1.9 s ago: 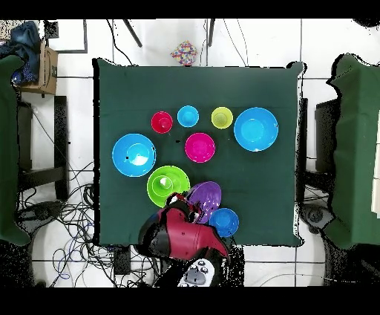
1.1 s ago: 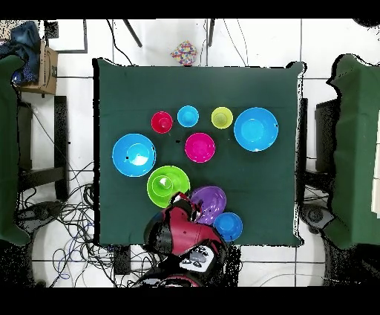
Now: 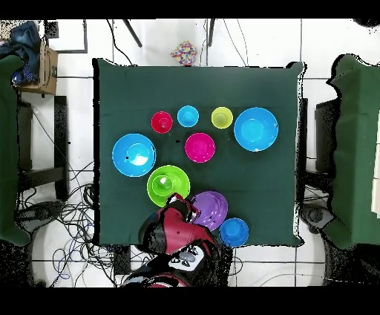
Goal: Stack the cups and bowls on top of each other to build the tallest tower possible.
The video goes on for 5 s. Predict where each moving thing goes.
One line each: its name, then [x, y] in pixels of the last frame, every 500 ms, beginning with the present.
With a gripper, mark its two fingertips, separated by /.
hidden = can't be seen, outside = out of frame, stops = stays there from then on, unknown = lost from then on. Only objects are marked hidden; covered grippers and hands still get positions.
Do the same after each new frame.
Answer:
purple bowl: [208, 212] [208, 210] [206, 211] [203, 210] [201, 198] [202, 192] [204, 198] [212, 202] [217, 204] [223, 209] [235, 215]
gripper: [191, 197]/[191, 197] [191, 196]/[191, 196] [190, 197]/[190, 197] [187, 195]/[187, 195] [184, 181]/[184, 181] [187, 169]/[187, 169] [196, 172]/[196, 172] [208, 175]/[208, 175] [212, 176]/[212, 176] [215, 182]/[215, 182] [227, 187]/[227, 187]

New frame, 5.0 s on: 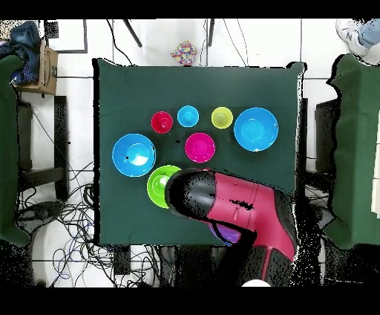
purple bowl: [235, 215] [243, 219] [240, 223] [240, 228] [240, 228] [237, 228] [244, 232] [246, 234] [248, 235] [252, 233] [256, 229]
gripper: [227, 187]/[227, 187] [236, 191]/[236, 191] [231, 196]/[231, 196] [231, 201]/[231, 201] [230, 202]/[230, 202] [227, 202]/[227, 202] [232, 204]/[232, 204] [234, 206]/[234, 206] [233, 207]/[233, 207] [240, 206]/[240, 206] [243, 203]/[243, 203]

